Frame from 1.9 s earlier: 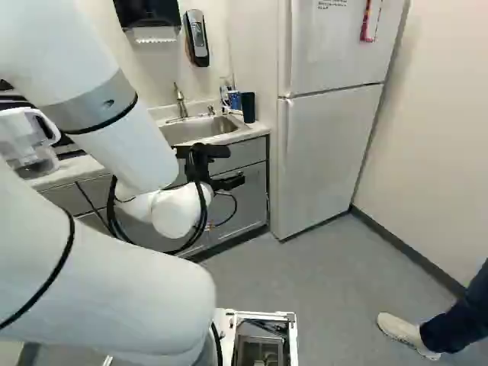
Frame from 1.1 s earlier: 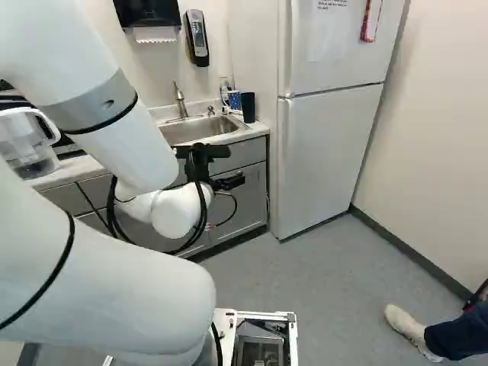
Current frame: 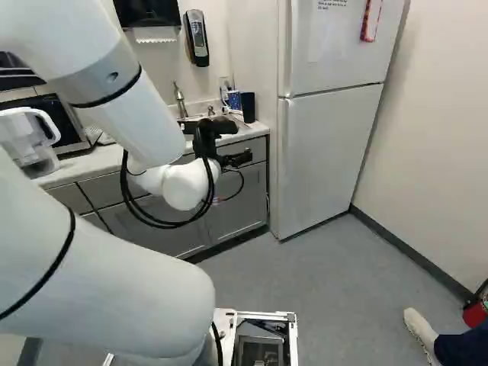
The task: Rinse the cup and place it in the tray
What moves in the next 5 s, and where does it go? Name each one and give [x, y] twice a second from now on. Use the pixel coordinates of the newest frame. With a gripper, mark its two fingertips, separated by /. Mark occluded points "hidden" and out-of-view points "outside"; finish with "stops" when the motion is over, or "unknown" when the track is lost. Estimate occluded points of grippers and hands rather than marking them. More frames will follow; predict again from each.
black robot gripper: [215, 154]/[249, 152] [216, 143]/[250, 140] [216, 135]/[250, 133] [216, 128]/[251, 126] [217, 120]/[251, 118] [216, 112]/[251, 110] [216, 103]/[250, 101] [216, 96]/[250, 94] [215, 89]/[250, 87] [215, 82]/[250, 80] [215, 75]/[250, 73]

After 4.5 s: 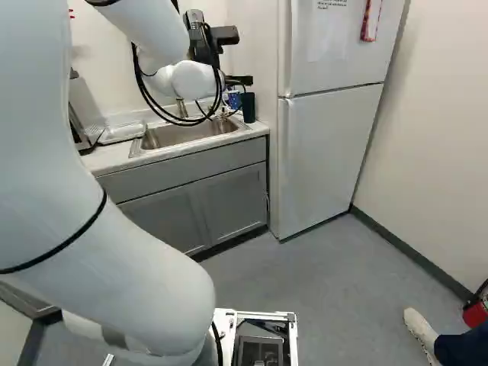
metal faucet handle: hidden hidden hidden [176, 87] [176, 87] [181, 87] [186, 86] [191, 86] [209, 86] [224, 85] [235, 84]
black robot gripper: [215, 82]/[250, 80] [215, 75]/[250, 73] [215, 68]/[250, 67] [214, 61]/[249, 60] stops

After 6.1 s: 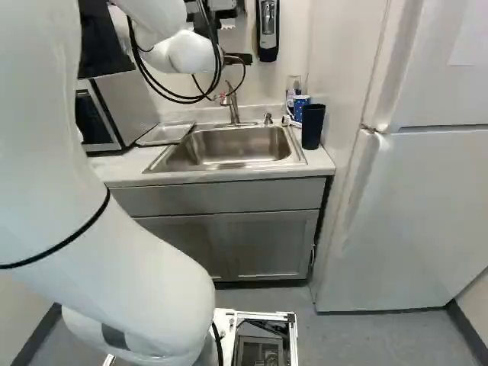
black robot gripper: [214, 61]/[249, 60] [214, 61]/[249, 60] [214, 61]/[249, 60] [216, 63]/[250, 62] [218, 68]/[251, 67] [221, 73]/[252, 73] [223, 79]/[253, 79] [226, 81]/[254, 80] [229, 82]/[255, 82] stops

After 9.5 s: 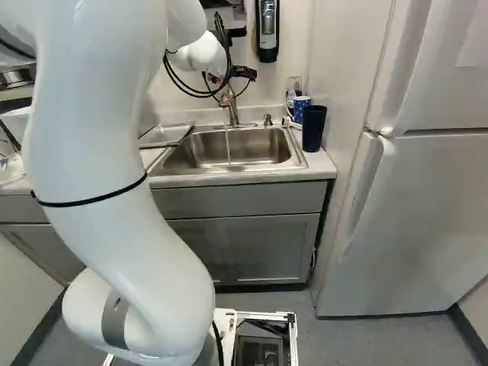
black robot gripper: [223, 79]/[253, 79] [218, 85]/[250, 83] [213, 90]/[247, 88] [209, 97]/[244, 95] [207, 108]/[243, 107] [207, 119]/[242, 118] [207, 124]/[242, 124] [207, 124]/[242, 124] [211, 120]/[246, 121] [217, 115]/[253, 120] [218, 109]/[254, 115]

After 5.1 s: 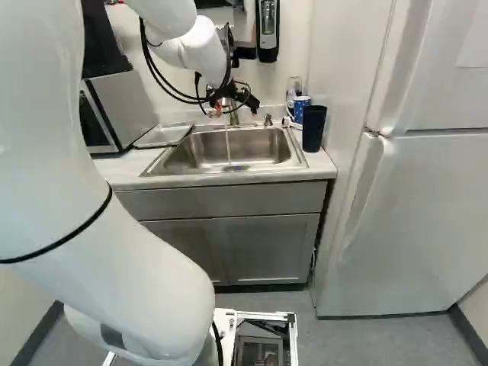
black robot gripper: [218, 108]/[254, 114] [220, 101]/[255, 110] [221, 97]/[257, 106] [225, 92]/[261, 101] [230, 88]/[267, 96] [234, 84]/[270, 93] [242, 80]/[277, 88] [251, 81]/[285, 88] [256, 88]/[290, 96] [260, 97]/[294, 107] [267, 106]/[300, 117]

